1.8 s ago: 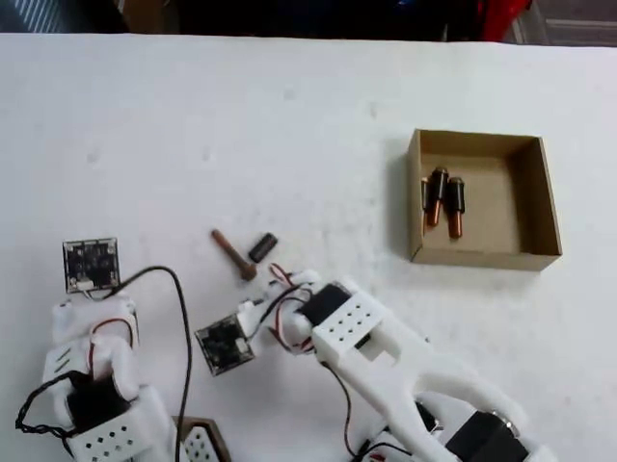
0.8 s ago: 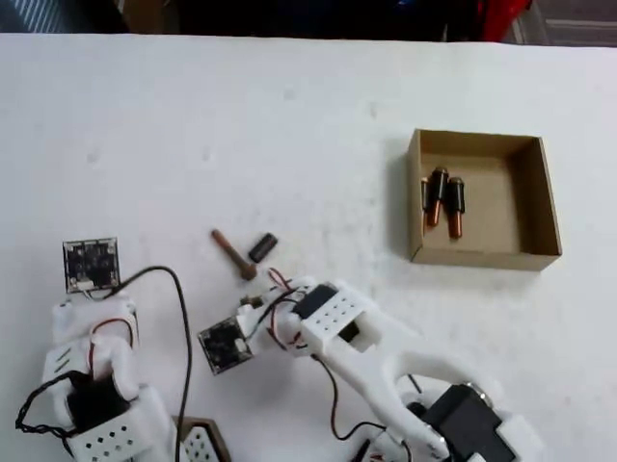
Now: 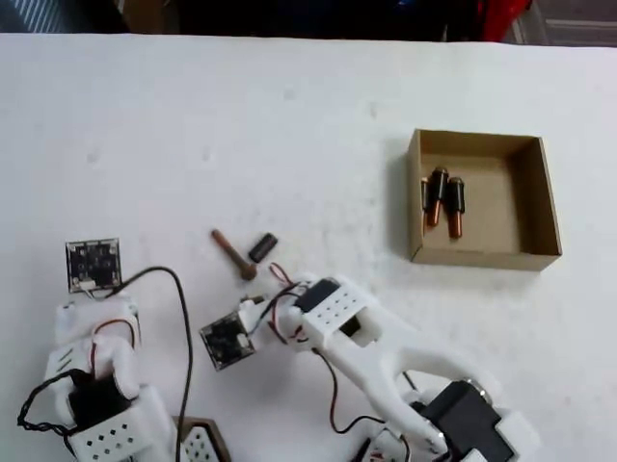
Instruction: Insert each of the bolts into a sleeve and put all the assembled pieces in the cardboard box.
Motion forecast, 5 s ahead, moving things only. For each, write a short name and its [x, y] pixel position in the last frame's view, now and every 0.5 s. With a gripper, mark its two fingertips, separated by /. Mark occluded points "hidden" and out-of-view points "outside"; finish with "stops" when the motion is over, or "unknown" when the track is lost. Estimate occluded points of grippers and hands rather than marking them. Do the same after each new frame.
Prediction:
right gripper: [292, 333]/[305, 318] [303, 317]/[310, 299] [328, 285]/[341, 271] [338, 254]/[353, 244] [344, 254]/[360, 246] [346, 257]/[362, 249] [347, 257]/[363, 249] [348, 258]/[364, 249] [350, 256]/[366, 248] [352, 255]/[368, 246] [355, 255]/[371, 245]

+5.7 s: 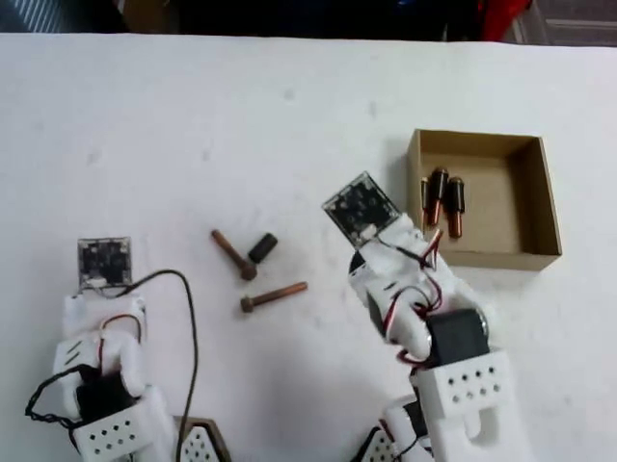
left gripper: [98, 300]/[112, 300] [126, 286]/[139, 289] [148, 277]/[157, 283] [163, 273]/[171, 281] [183, 274]/[190, 286] [226, 292]/[232, 311] [247, 291]/[253, 313] [254, 291]/[259, 312] [265, 293]/[270, 315] stops
right gripper: [360, 254]/[376, 244] [370, 262]/[387, 254] [382, 263]/[399, 257] [385, 261]/[403, 256] stops

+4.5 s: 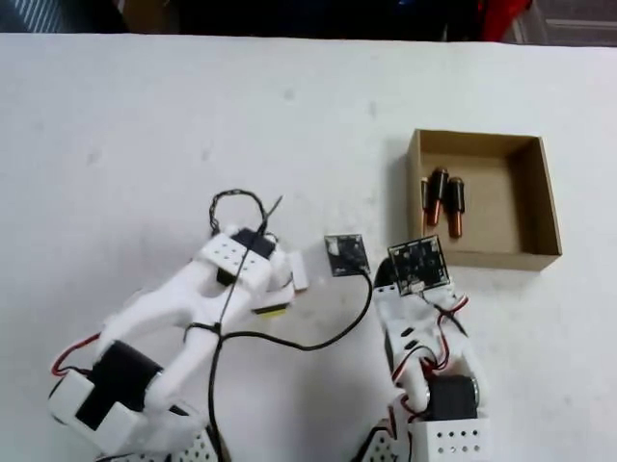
copper bolt: [274, 296] [273, 296] [272, 296] [271, 296] [271, 295] [270, 295] [280, 269] [255, 248] [229, 226] [203, 239] [177, 251]
left gripper: [268, 291]/[272, 312] [264, 291]/[268, 311] [261, 292]/[265, 311] [258, 292]/[261, 310] [255, 292]/[259, 309] [255, 292]/[258, 308] [260, 265]/[261, 282] [233, 243]/[233, 260] [206, 221]/[205, 238] [180, 233]/[180, 250] [154, 245]/[154, 262]

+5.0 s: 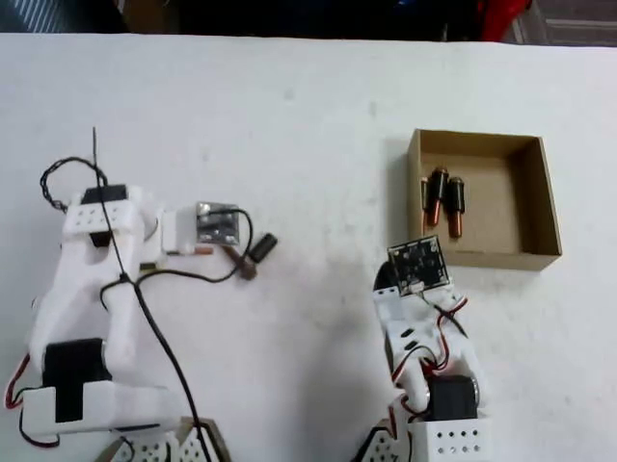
left gripper: [154, 245]/[154, 262] [158, 241]/[159, 257] [162, 238]/[163, 254] [166, 238]/[167, 257] [167, 227]/[169, 253] [162, 201]/[169, 228] [168, 202]/[191, 216] [178, 206]/[208, 207] [181, 218]/[210, 212] [178, 237]/[207, 226] [164, 259]/[189, 245]

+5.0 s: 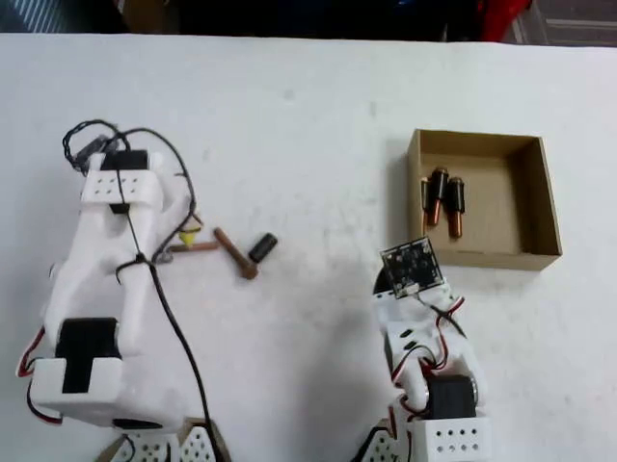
copper bolt: [185, 247] [185, 247] [185, 247] [185, 249] [184, 252] [182, 258] [178, 265] [176, 265] [174, 264] [181, 262] [178, 253]
left gripper: [164, 259]/[189, 245] [161, 262]/[183, 244] [158, 265]/[177, 243] [157, 268]/[173, 244] [162, 267]/[178, 247] [162, 266]/[174, 249] [161, 264]/[173, 254] [166, 256]/[180, 253] [171, 247]/[188, 252] [178, 246]/[194, 251] [174, 236]/[190, 242]

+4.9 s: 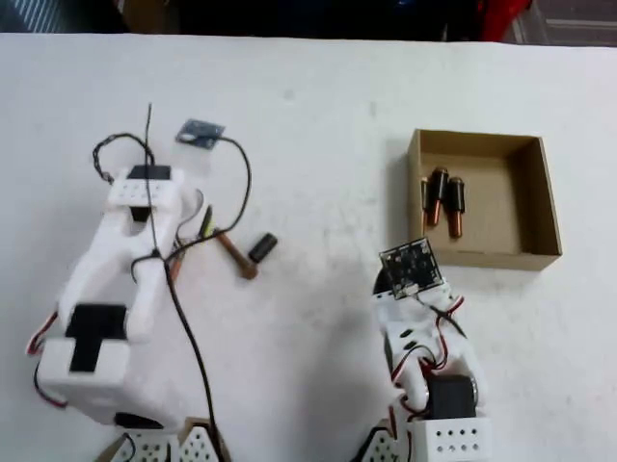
copper bolt: [179, 256] [171, 241] hidden hidden hidden hidden hidden [269, 145] [290, 152] [287, 159] [286, 164]
black sleeve: hidden hidden hidden [305, 253] [311, 232] stops
left gripper: [175, 239]/[192, 244] [168, 224]/[185, 231] [167, 216]/[184, 225] [167, 208]/[184, 218] [169, 199]/[187, 209] [191, 178]/[208, 188] [220, 149]/[240, 160] [260, 135]/[284, 147] [280, 143]/[303, 154] [276, 154]/[300, 164] [275, 159]/[298, 168]
right gripper: [385, 267]/[402, 261] [354, 283]/[370, 274] [313, 270]/[331, 259] [292, 253]/[311, 242] [298, 231]/[319, 221] [298, 232]/[319, 221] [298, 233]/[318, 222] [298, 233]/[319, 222] stops

